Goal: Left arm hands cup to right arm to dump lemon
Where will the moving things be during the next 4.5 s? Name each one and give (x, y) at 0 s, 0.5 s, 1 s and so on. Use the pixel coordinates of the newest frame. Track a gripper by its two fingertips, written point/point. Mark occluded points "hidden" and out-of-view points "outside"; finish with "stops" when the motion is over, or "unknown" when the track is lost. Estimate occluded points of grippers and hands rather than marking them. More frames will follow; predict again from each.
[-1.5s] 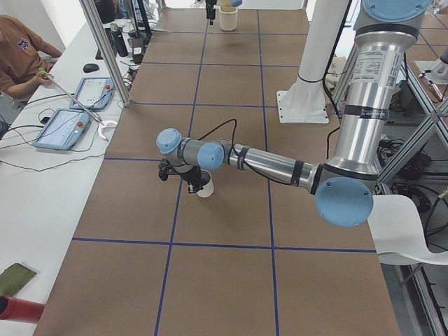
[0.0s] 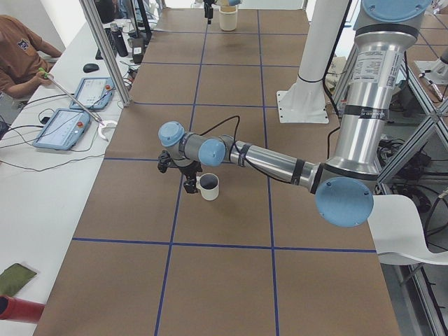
robot's left gripper: (192, 192)/(197, 173) (173, 214)/(179, 192) (165, 236)/(172, 211) (164, 236)/(170, 211) (165, 234)/(171, 210) (165, 233)/(171, 209) (169, 238)/(174, 213) (172, 237)/(176, 212) (168, 224)/(174, 200) (168, 220)/(174, 196)
robot's right gripper: (210, 24)/(207, 18) (209, 12)/(207, 6) (218, 7)/(217, 1) (219, 6)/(219, 0) (216, 5)/outside (218, 5)/outside (221, 7)/(221, 1) (223, 9)/(224, 3) stops

